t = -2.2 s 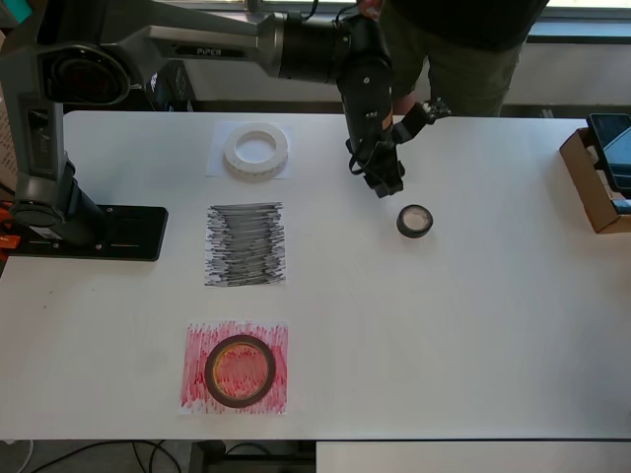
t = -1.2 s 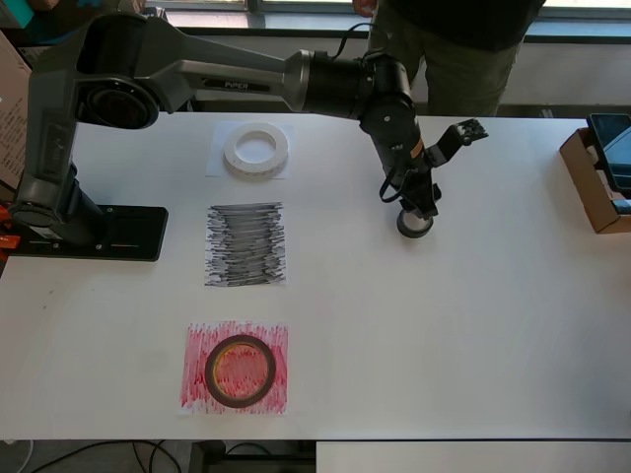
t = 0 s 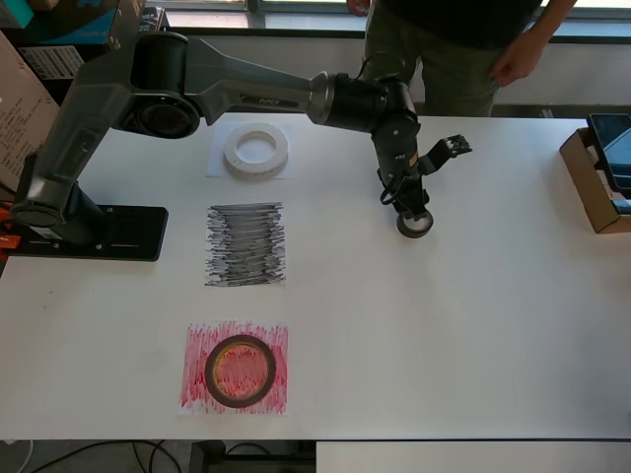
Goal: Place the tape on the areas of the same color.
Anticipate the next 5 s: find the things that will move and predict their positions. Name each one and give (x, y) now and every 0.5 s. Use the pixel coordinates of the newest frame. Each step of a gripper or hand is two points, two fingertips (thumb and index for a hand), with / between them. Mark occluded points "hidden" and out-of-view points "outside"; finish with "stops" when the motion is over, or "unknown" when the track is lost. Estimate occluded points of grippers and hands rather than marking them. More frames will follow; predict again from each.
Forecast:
small black tape roll: (415, 222) (417, 225) (418, 219) (418, 216) (418, 216) (417, 215) (415, 214) (402, 196) (362, 175) (307, 189) (266, 210)
human hand on the left: (367, 12)/(361, 16) (366, 14)/(360, 19) (365, 14)/(359, 19) (365, 14)/(359, 18) (366, 13)/(360, 17) (367, 12)/(361, 16) (366, 10)/(361, 14) (388, 16)/(383, 21) (423, 33)/(418, 40) (429, 44)/(424, 50) (430, 48)/(425, 54)
human hand on the right: (490, 77)/(498, 84) (490, 77)/(498, 85) (489, 77)/(497, 85) (489, 77)/(497, 85) (489, 77)/(497, 85) (488, 77)/(497, 85) (509, 91)/(518, 98) (549, 114)/(561, 123) (561, 116)/(575, 129) (565, 116)/(576, 130) (568, 115)/(577, 124)
robot's right gripper: (403, 196)/(411, 209) (402, 209)/(410, 222) (406, 193)/(415, 206) (417, 185)/(426, 198) (411, 187)/(419, 200) (407, 197)/(415, 209) (407, 205)/(409, 209) (399, 182)/(401, 185) (355, 161)/(358, 165) (298, 175)/(300, 178) (247, 194)/(250, 196)

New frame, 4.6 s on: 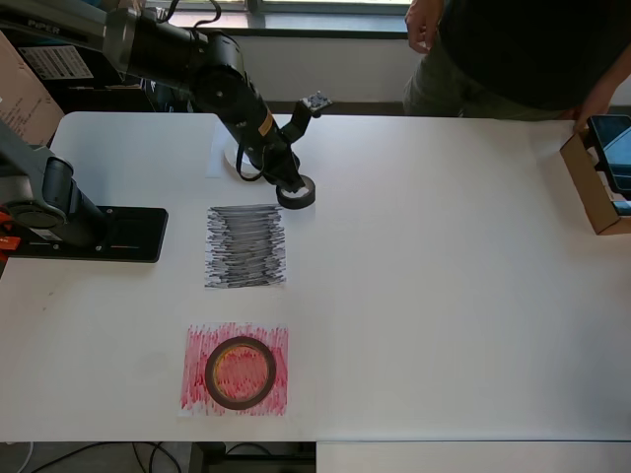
small black tape roll: (296, 192) (258, 215) (245, 239) (248, 247) stops
human hand on the left: (430, 46)/(425, 52) (431, 48)/(425, 55) (430, 33)/(424, 39) outside outside outside (438, 13)/(435, 19) (438, 7)/(436, 15) outside outside outside
human hand on the right: (566, 116)/(576, 130) (568, 115)/(578, 122) (600, 76)/(606, 80) outside outside outside (577, 115)/(587, 120) (582, 116)/(589, 121) (575, 109)/(577, 116) (568, 102)/(565, 111) (536, 88)/(539, 98)
robot's right gripper: (288, 179)/(291, 182) (242, 198)/(245, 201) (238, 227)/(241, 229) (232, 225)/(242, 234) (249, 205)/(259, 215) (277, 173)/(285, 187) (304, 76)/(314, 85) outside (159, 57)/(153, 54) (168, 119)/(161, 120) (172, 151)/(167, 154)

